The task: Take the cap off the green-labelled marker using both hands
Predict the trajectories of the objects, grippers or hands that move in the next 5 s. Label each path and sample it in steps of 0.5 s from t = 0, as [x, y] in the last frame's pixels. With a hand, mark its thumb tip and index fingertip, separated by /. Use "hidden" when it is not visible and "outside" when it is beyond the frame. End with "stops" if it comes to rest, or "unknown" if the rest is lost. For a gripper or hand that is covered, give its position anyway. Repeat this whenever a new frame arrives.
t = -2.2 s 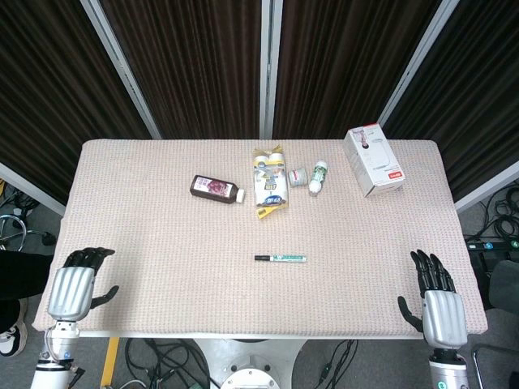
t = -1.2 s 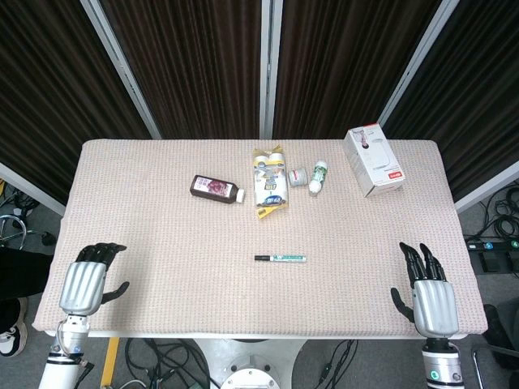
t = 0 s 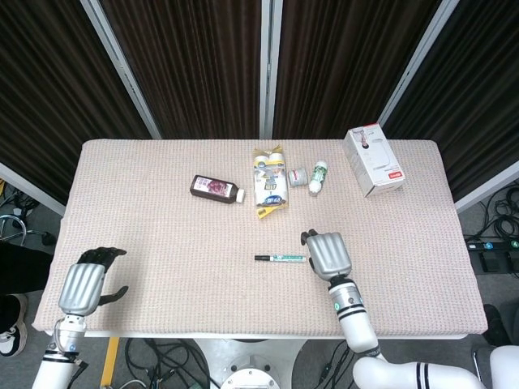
green-labelled marker: [284, 259] [284, 259] [284, 259] [284, 259] [284, 259] [285, 258] [286, 255] [300, 233] [295, 216] [279, 203] [263, 206]
black marker cap: [262, 258] [262, 258] [262, 258] [262, 258] [262, 258] [263, 259] [265, 257] [277, 233] [271, 218] [254, 205] [238, 208]
left robot hand: [127, 287]/[126, 252] [127, 289]/[127, 255] [128, 290]/[127, 256] [126, 293]/[124, 258] [125, 295]/[124, 260] [126, 293]/[125, 259] [127, 291]/[126, 256] [139, 273]/[138, 237] [167, 236]/[166, 203] [182, 217]/[179, 193] [193, 213]/[191, 194]
right robot hand: [311, 259]/[302, 244] [300, 261]/[294, 248] [294, 262]/[290, 250] [292, 263]/[287, 253] [291, 262]/[288, 255] [292, 261]/[290, 254] [294, 259]/[292, 251] [309, 236]/[305, 229] [304, 220]/[300, 212] [286, 207]/[283, 199] [272, 210]/[267, 201]

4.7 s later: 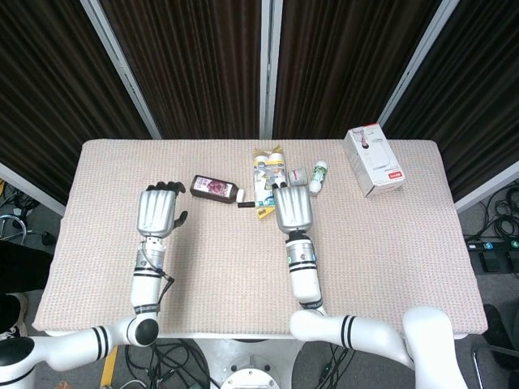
green-labelled marker: [271, 203] [258, 208] [255, 215] [255, 216] [252, 218] [251, 219] [253, 219] [263, 223] [279, 235] [284, 244] [284, 247]
black marker cap: [246, 204] [234, 211] [230, 217] [230, 219] [228, 220] [226, 221] [224, 222] [217, 224] [211, 236] [211, 230] [211, 223]
left robot hand: [186, 211]/[184, 191] [199, 215]/[196, 196] [210, 217]/[208, 200] [215, 220]/[213, 208] [222, 223]/[220, 214] [225, 224]/[223, 217] [224, 225]/[222, 219] [217, 226]/[214, 221] [211, 239]/[208, 232] [199, 244]/[196, 234] [171, 248]/[166, 233]
right robot hand: [279, 207]/[275, 199] [267, 211]/[262, 203] [263, 218]/[259, 210] [262, 219]/[258, 212] [259, 221]/[255, 213] [258, 222]/[254, 214] [261, 223]/[257, 215] [272, 226]/[268, 219] [288, 237]/[285, 231] [300, 247]/[295, 231] [333, 253]/[331, 232]

